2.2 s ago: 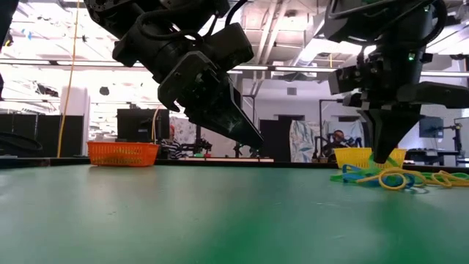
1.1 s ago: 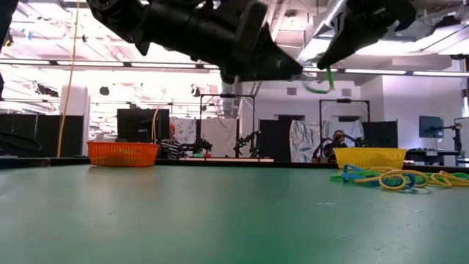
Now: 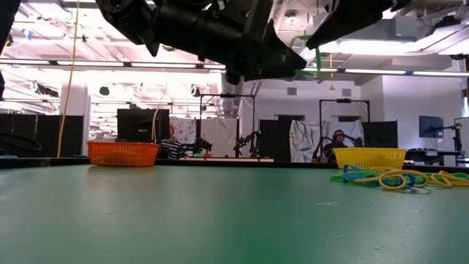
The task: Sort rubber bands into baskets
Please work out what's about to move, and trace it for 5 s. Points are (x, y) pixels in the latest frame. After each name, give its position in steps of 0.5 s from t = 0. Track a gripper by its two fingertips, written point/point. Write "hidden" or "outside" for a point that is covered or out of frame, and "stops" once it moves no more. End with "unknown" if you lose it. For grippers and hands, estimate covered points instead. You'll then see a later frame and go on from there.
green rubber band: (306, 58) (302, 63) (287, 72) (226, 97) (165, 123) hidden hidden hidden hidden hidden hidden
robot's left gripper: (295, 71)/(305, 63) (301, 68)/(302, 68) (282, 79)/(282, 79) (212, 91)/(212, 91) (164, 120)/(164, 120) (132, 130)/(132, 130) (126, 131)/(130, 134) (159, 129)/(163, 128) (209, 106)/(210, 103) (232, 134)/(233, 135) (245, 147)/(246, 150)
robot's right gripper: (307, 47)/(307, 47) (308, 46)/(308, 46) (314, 55)/(313, 56) (309, 56)/(309, 58) (316, 85)/(315, 83) (318, 88)/(317, 85) (317, 85)/(316, 83) (325, 95)/(322, 95) (345, 123)/(341, 124) (349, 133)/(346, 137) (355, 163)/(353, 163)

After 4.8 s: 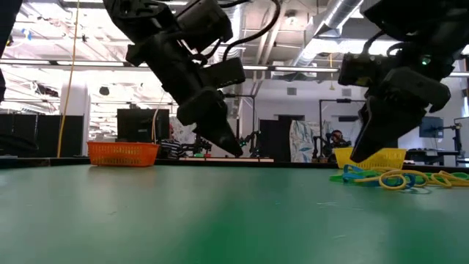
green rubber band: (350, 177) (349, 176) (348, 174) (337, 177) (329, 179) (334, 178) (334, 178) (333, 179) (321, 158) (319, 165) (320, 180)
blue rubber band: (360, 175) (359, 175) (354, 174) (343, 168) (337, 165) (344, 171) (345, 170) (345, 169) (325, 138) (325, 105) (337, 126)
robot's left gripper: (239, 151)/(240, 154) (251, 142)/(252, 144) (252, 141)/(252, 143) (252, 140)/(253, 142) stops
robot's right gripper: (355, 158)/(352, 159) (354, 170)/(354, 170) (352, 173)/(352, 173) (340, 151)/(340, 151) (321, 123)/(321, 123) (343, 140)/(340, 140) (350, 164)/(347, 163) (356, 167)/(355, 167) (337, 146)/(337, 146) (314, 50)/(314, 50) (334, 79)/(334, 79)

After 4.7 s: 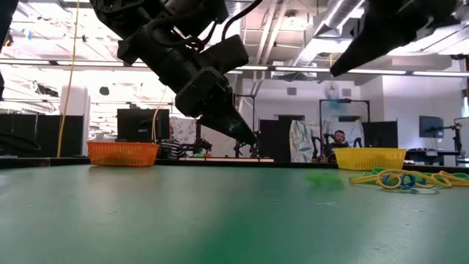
blue rubber band: (333, 96) (340, 146) (343, 177) (342, 177) (409, 130) hidden hidden hidden hidden hidden hidden
robot's left gripper: (254, 140)/(255, 141) (255, 138)/(256, 140) (258, 136)/(259, 137) (258, 136)/(259, 137) (257, 136)/(258, 138) (257, 136)/(259, 137) (258, 136)/(259, 137) (258, 135)/(259, 136) (258, 135)/(259, 136) (277, 160)/(276, 159) (292, 154)/(291, 156)
robot's right gripper: (330, 66)/(330, 66) (345, 89)/(345, 89) (350, 161)/(343, 159) (343, 186)/(342, 185) (357, 111)/(356, 111) outside outside outside outside (382, 39)/(380, 45) (351, 62)/(356, 60)

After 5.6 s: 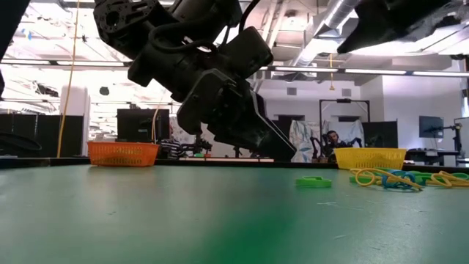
green rubber band: (314, 182) (314, 182) (314, 182) (314, 182) (310, 178) (306, 174) (266, 147) (200, 126) (168, 124) hidden hidden
robot's left gripper: (294, 152)/(293, 155) (303, 141)/(302, 141) (322, 151)/(326, 154) (311, 171)/(312, 174) (301, 179)/(301, 183) (300, 181)/(300, 181) (256, 128)/(256, 128) (188, 114)/(188, 114) (146, 120)/(146, 120) (114, 142)/(114, 142) (116, 139)/(120, 142)
robot's right gripper: (338, 55)/(347, 52) (335, 45)/(346, 42) (335, 46)/(346, 44) (335, 48)/(346, 45) stops

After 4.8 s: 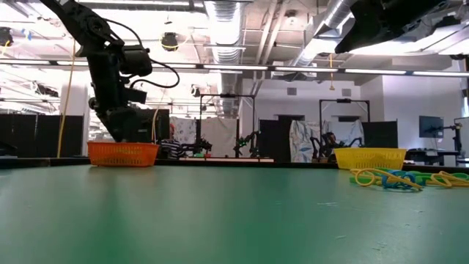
robot's left gripper: (117, 140)/(119, 142) (124, 124)/(130, 125) (162, 92)/(165, 87) (177, 88)/(174, 79) (188, 101)/(183, 94) (195, 108)/(191, 101) (195, 107)/(191, 100) (196, 108)/(192, 101) (201, 95)/(199, 87) (214, 77)/(212, 69) (211, 86)/(210, 78)
robot's right gripper: (335, 51)/(345, 49) (336, 51)/(345, 49) (335, 81)/(343, 76) (360, 126)/(364, 120) (374, 141)/(376, 137) (405, 164)/(404, 160) (408, 181)/(408, 177) (405, 181)/(404, 181) (367, 154)/(367, 154) (346, 136)/(346, 136) (384, 165)/(381, 164)

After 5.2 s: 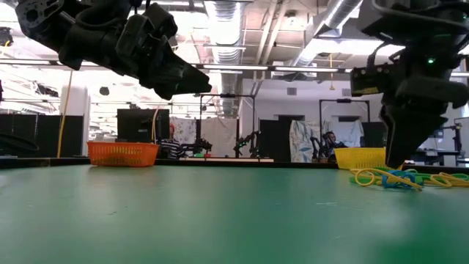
green rubber band: (394, 175) (368, 154) (342, 134) (313, 109) (305, 101) (306, 104) (306, 104) (291, 124) (252, 134) (199, 130) (147, 125)
green rubber band: (415, 177) (388, 148) (361, 119) (333, 91) (326, 84) (329, 85) (328, 86) (335, 95) (333, 120) (321, 152) (309, 183)
blue rubber band: (399, 180) (371, 147) (343, 115) (314, 85) (311, 77) (314, 79) (313, 79) (321, 88) (327, 114) (326, 148) (326, 183)
robot's left gripper: (210, 89)/(208, 81) (210, 88)/(208, 81) (214, 77)/(213, 69) (237, 70)/(237, 63) (285, 76)/(287, 67) (306, 88)/(309, 80) (297, 108)/(299, 104) (289, 121)/(289, 121) (263, 116)/(263, 116) (211, 111)/(211, 111) (150, 114)/(150, 114)
robot's right gripper: (391, 166)/(388, 165) (391, 182)/(391, 181) (355, 130)/(354, 130) (311, 94)/(311, 94) (307, 85)/(306, 85) (305, 85)/(305, 86) (306, 86)/(306, 86) (313, 94)/(312, 95) (322, 99)/(316, 106) (318, 100)/(314, 105) (312, 99)/(310, 103)

